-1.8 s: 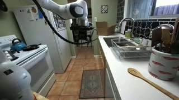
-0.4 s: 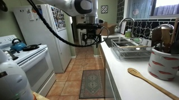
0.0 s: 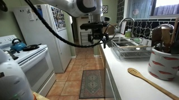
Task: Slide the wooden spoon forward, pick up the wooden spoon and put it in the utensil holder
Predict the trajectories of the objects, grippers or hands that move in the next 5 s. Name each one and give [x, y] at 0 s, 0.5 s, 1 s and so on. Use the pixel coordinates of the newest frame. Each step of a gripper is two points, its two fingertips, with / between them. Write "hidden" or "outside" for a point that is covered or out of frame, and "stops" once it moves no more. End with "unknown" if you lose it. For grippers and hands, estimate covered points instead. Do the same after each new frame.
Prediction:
slotted wooden spoon: [152, 83] [152, 83] [152, 83] [152, 83] [152, 83] [152, 83] [152, 83] [146, 79] [135, 72] [130, 69] [127, 68]
gripper: [105, 48]/[94, 48] [115, 52]/[104, 52] [127, 60]/[115, 59] [134, 66]/[123, 61] [136, 70]/[129, 66] [134, 70]/[133, 69] [134, 71]/[134, 71] [129, 69]/[129, 69] [117, 64]/[117, 64] [111, 63]/[111, 63] [109, 63]/[109, 63]

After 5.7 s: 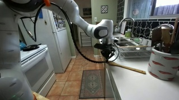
gripper: [107, 62]/[107, 62] [105, 61]/[105, 61] [106, 60]/[105, 60] [106, 54]/[101, 55] [104, 47]/[97, 52] [105, 47]/[98, 52] [104, 51]/[98, 56] [104, 54]/[100, 60] [106, 55]/[102, 61] [107, 56]/[104, 62] [108, 60]/[106, 61]

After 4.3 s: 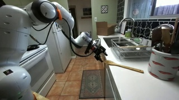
slotted wooden spoon: [123, 66] [123, 65] [123, 64] [122, 56] [124, 45] [132, 36] [134, 35] [134, 37] [134, 37] [133, 36] [135, 33]
gripper: [107, 56]/[103, 62] [108, 59]/[106, 62] [107, 58]/[106, 58] [104, 49]/[104, 49] [104, 39]/[103, 40] [109, 28]/[108, 29] [114, 24]/[113, 24] [114, 23]/[114, 24] [114, 23]/[114, 24] [113, 21]/[113, 22] [114, 17]/[114, 18]

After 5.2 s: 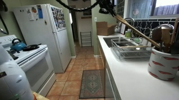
slotted wooden spoon: [137, 31] [139, 31] [142, 31] [146, 35] [150, 38] [153, 41] [156, 43] [158, 45] stops
gripper: [116, 15]/[116, 16] [120, 14]/[119, 15] [126, 13]/[125, 14] [131, 15]/[130, 16] [140, 17]/[139, 17] [144, 19]/[143, 20] [149, 23]/[147, 23] [153, 25]/[151, 25] [156, 25]/[152, 25] [168, 5]/[150, 11] outside/[132, 2]

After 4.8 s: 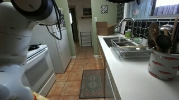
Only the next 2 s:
gripper: outside/[141, 4] outside/[119, 4] [116, 6]/[104, 12] [109, 13]/[97, 18] [109, 13]/[97, 18]

